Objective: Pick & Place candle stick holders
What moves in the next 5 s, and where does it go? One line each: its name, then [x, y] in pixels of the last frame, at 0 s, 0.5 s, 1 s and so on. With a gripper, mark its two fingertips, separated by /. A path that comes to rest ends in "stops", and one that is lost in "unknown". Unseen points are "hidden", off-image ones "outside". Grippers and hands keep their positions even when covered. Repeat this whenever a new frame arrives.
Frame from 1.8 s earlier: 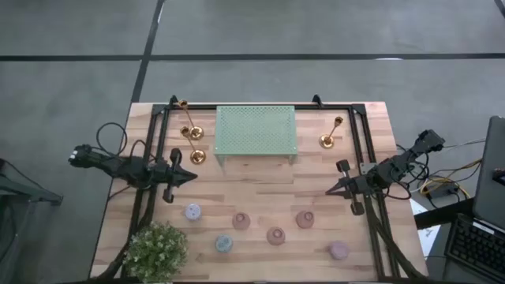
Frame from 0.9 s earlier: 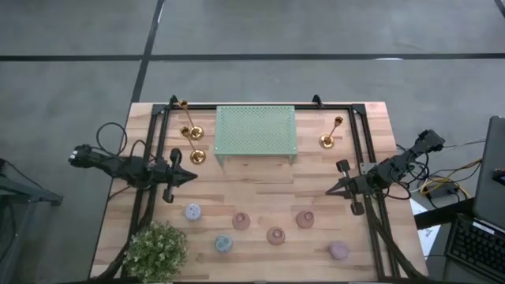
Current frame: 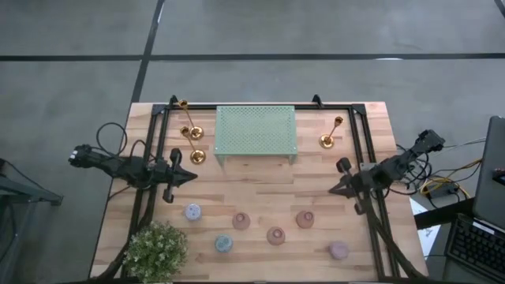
pink glass candle holder: [305, 219] [305, 219] [305, 219] [305, 219] [305, 219] [305, 219] [305, 219] [304, 219] [293, 198] [288, 155] [288, 117]
robot's right gripper: [329, 192]/[329, 192] [337, 184]/[337, 184] [320, 199]/[320, 198] [311, 211]/[310, 201] [310, 224]/[310, 207] [309, 226]/[309, 211] [308, 223]/[308, 211] [307, 221]/[307, 211] [297, 208]/[296, 198] [289, 152]/[291, 142] [289, 108]/[293, 101]

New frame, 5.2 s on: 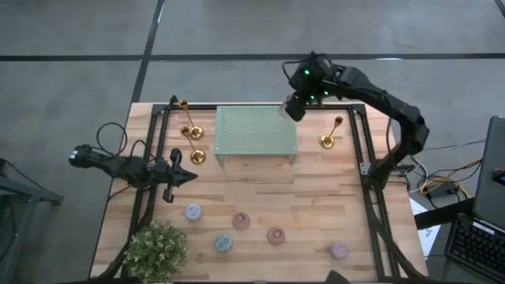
robot's right gripper: [287, 104]/[292, 97] [284, 106]/[288, 99] [282, 105]/[286, 98] [282, 105]/[286, 99] [282, 106]/[286, 100] [281, 108]/[287, 99] [284, 106]/[292, 94] [279, 139]/[281, 121] [280, 211]/[274, 192] [280, 231]/[274, 213] [279, 241]/[273, 223]

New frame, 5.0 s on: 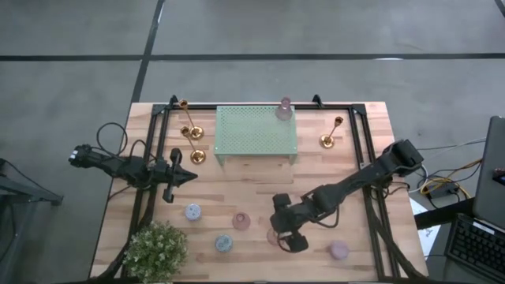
pink glass candle holder: [275, 236] [275, 234] [274, 232] [273, 228] [273, 223] [279, 187] hidden hidden hidden hidden hidden
robot's right gripper: [279, 241]/[273, 223] [279, 242]/[273, 227] [276, 236]/[272, 224] [273, 230]/[271, 220] [274, 228]/[271, 218] [278, 190]/[278, 181] [284, 155]/[285, 149] [286, 171]/[287, 165] [288, 175]/[290, 172] [289, 173]/[289, 173] [304, 166]/[304, 166]

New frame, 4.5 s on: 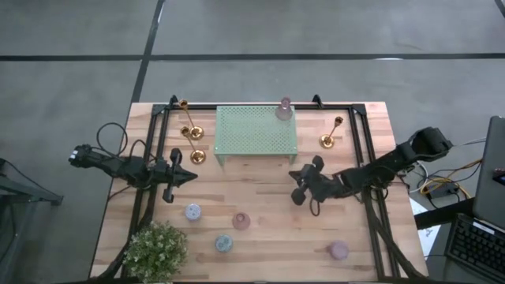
robot's right gripper: [289, 173]/[289, 173] [304, 166]/[304, 166] [308, 160]/[308, 160] [307, 146]/[307, 146] [301, 146]/[304, 141] [295, 149]/[300, 140] [291, 148]/[295, 140] [287, 149]/[292, 141] [283, 149]/[287, 141] [284, 146]/[287, 140] [286, 141]/[287, 141]

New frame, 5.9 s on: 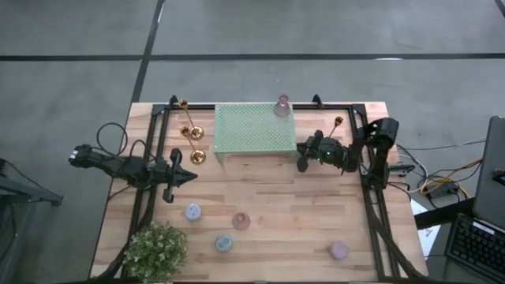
robot's right gripper: [292, 146]/[293, 145] [295, 164]/[297, 160] [282, 186]/[285, 177] [266, 176]/[274, 169] [263, 167]/[272, 162] [261, 158]/[271, 155] [263, 152]/[273, 149] [264, 149]/[273, 147] [268, 148]/[269, 147] [265, 155]/[265, 155] [272, 173]/[272, 173]

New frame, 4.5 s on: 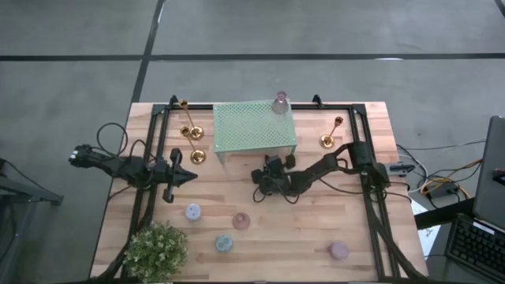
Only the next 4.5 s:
robot's right gripper: [265, 155]/[265, 155] [272, 173]/[272, 173] [297, 164]/[297, 164] [303, 153]/[309, 149] [300, 141]/[305, 135] [292, 140]/[297, 133] [282, 141]/[286, 133] [283, 137]/[285, 134] [286, 130]/[286, 130] [298, 128]/[298, 128]

